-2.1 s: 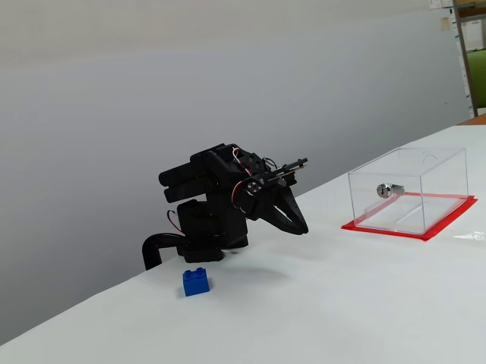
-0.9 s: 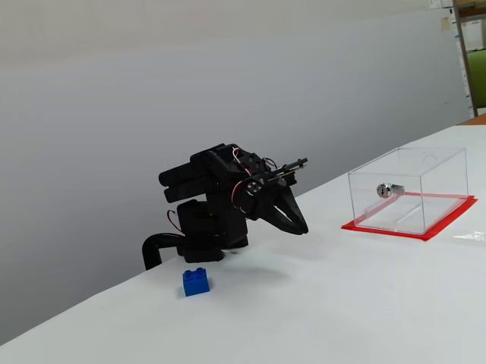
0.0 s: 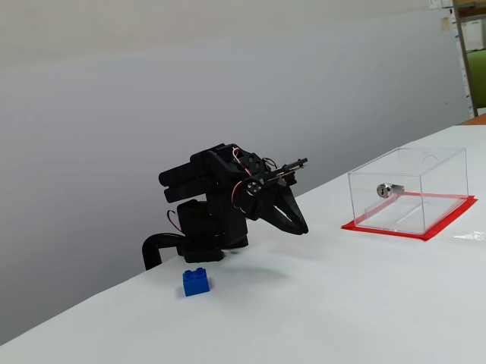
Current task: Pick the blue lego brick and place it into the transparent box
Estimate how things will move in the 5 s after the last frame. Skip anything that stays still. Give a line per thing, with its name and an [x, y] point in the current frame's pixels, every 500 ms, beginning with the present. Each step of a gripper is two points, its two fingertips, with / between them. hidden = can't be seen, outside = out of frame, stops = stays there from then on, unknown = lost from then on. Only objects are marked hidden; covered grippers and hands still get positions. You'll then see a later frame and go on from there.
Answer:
gripper: [302, 248]/[302, 248] [302, 248]/[302, 248] [302, 248]/[302, 248] [297, 251]/[297, 251] [267, 264]/[267, 264] [231, 266]/[231, 266] [209, 270]/[209, 270] [202, 276]/[202, 276] [199, 277]/[199, 277] [198, 282]/[198, 282] [198, 282]/[198, 282]

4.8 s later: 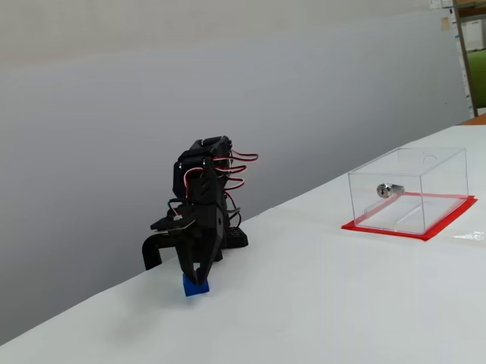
gripper: [198, 283]/[198, 283] [192, 265]/[192, 265] [200, 256]/[200, 256] [194, 255]/[194, 255] [195, 255]/[195, 255] [192, 255]/[192, 255] [191, 262]/[170, 263] [202, 262]/[169, 265] [211, 274]/[178, 278] [212, 279]/[180, 284] [212, 280]/[182, 285]

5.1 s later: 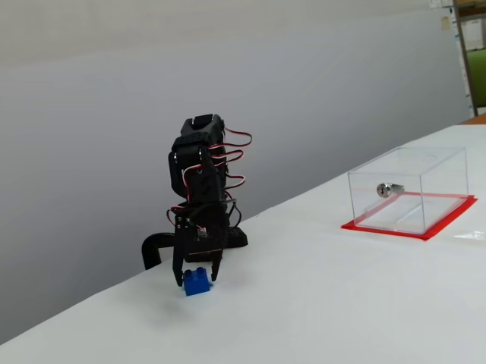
blue lego brick: [196, 282] [201, 277] [208, 262] [243, 230] [306, 187] [341, 152] [353, 143] [365, 144] [388, 141] [393, 140] [404, 184]
gripper: [212, 280]/[188, 284] [212, 280]/[197, 282] [215, 266]/[199, 268] [248, 237]/[234, 239] [322, 187]/[314, 187] [347, 156]/[346, 156] [354, 152]/[356, 151] [363, 147]/[367, 146] [391, 142]/[397, 141] [393, 142]/[399, 141] [393, 143]/[403, 140]

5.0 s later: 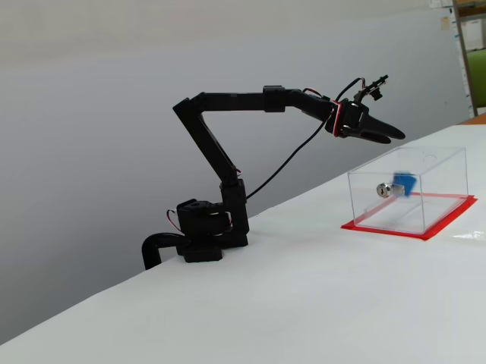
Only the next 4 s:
blue lego brick: [404, 184] [438, 195] stops
gripper: [393, 143]/[403, 140] [393, 143]/[404, 140] [389, 121]/[390, 121] [362, 115]/[362, 115] [332, 148]/[332, 148] [325, 199]/[325, 199] [306, 239]/[306, 239] [293, 254]/[293, 254] [294, 254]/[293, 254]

